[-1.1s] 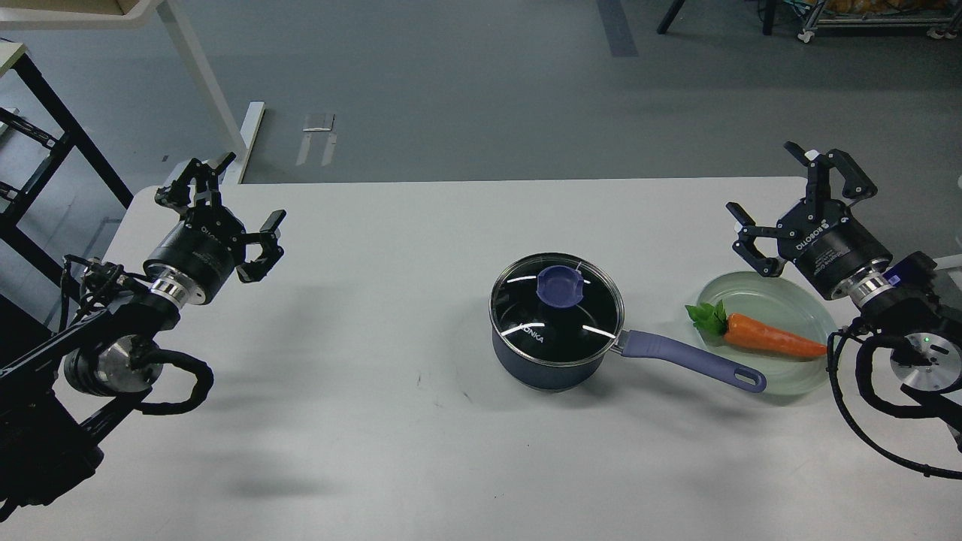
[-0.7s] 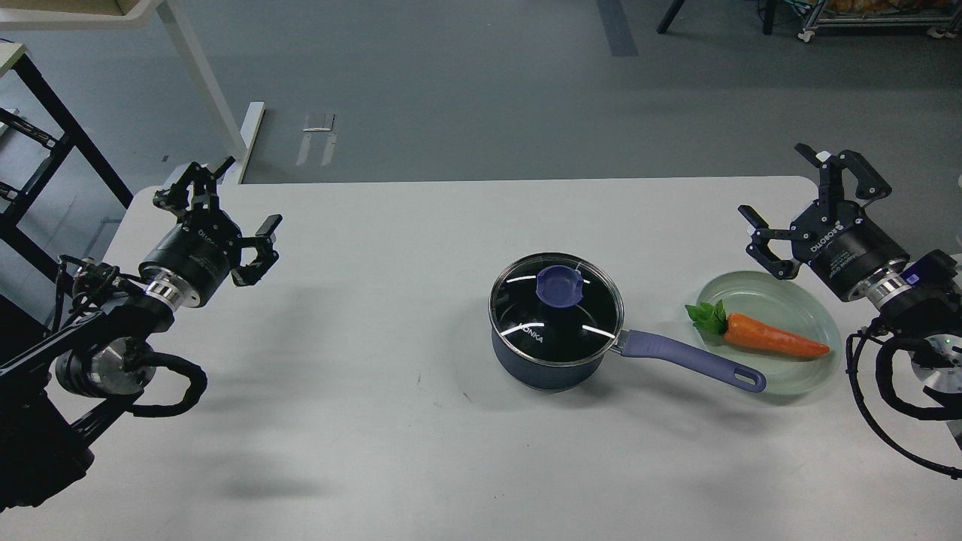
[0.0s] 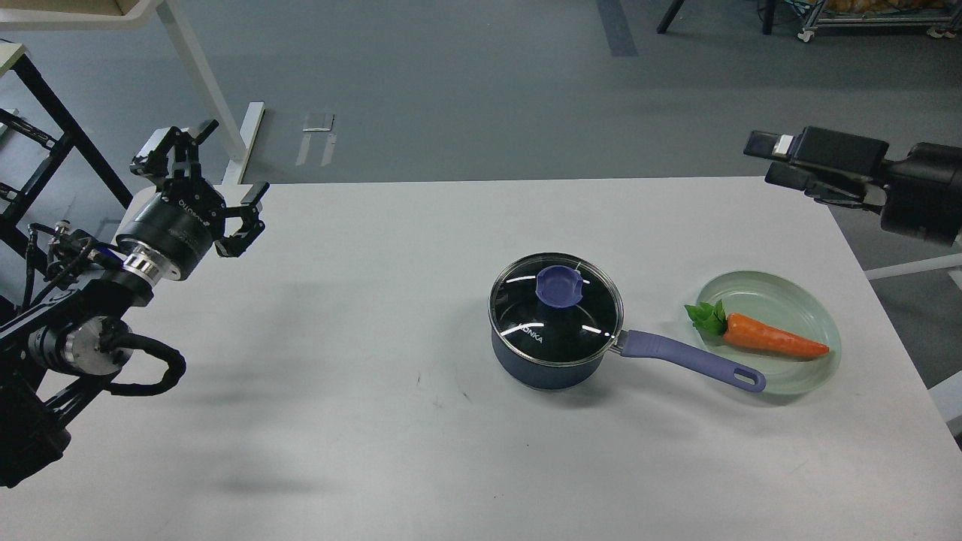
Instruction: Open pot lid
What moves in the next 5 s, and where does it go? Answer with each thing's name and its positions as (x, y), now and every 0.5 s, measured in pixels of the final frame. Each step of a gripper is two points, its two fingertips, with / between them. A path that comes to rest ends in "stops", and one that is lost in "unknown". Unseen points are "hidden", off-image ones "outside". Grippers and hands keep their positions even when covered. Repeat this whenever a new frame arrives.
blue saucepan: (576, 332) (576, 332) (576, 332) (576, 332) (576, 332) (583, 316) stops
robot's left gripper: (208, 122)/(257, 178) (220, 117)/(269, 175) (230, 117)/(276, 175) (231, 120)/(277, 177) (234, 118)/(280, 176) (309, 93)/(329, 151) (539, 231)/(506, 181) (586, 279)/(569, 213) (606, 289)/(584, 227) (599, 295)/(572, 240) (593, 297)/(564, 244)
robot's right gripper: (734, 159)/(758, 177) (713, 345)/(745, 295) (694, 382)/(719, 329) (696, 389)/(715, 351) (697, 379)/(707, 359) (699, 373)/(707, 356) (698, 375)/(707, 358) stops

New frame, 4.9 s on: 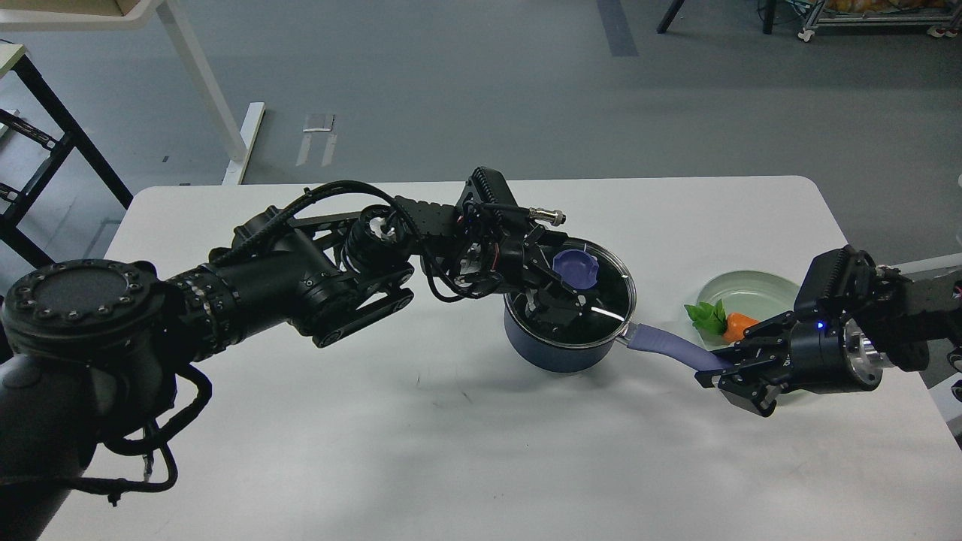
glass lid with blue knob: (570, 293) (570, 293) (570, 293) (571, 290) (533, 276) (372, 289) (307, 351) (279, 366) (274, 374) stops
robot's left gripper: (593, 297)/(564, 244) (596, 294)/(565, 243) (594, 299)/(563, 250) (593, 289)/(578, 265) (554, 254)/(539, 229) (371, 281)/(354, 261) (313, 341)/(296, 321) (287, 359)/(265, 335) (282, 370)/(246, 331) (238, 184)/(211, 212) (184, 142)/(196, 201)
robot's right gripper: (701, 380)/(710, 363) (700, 381)/(709, 363) (701, 382)/(710, 365) (701, 383)/(710, 365) (707, 383)/(716, 365) (707, 382)/(716, 365) (706, 381)/(715, 364) (706, 381)/(715, 364) (705, 381)/(714, 364) (704, 382)/(716, 360) (711, 374)/(739, 327)

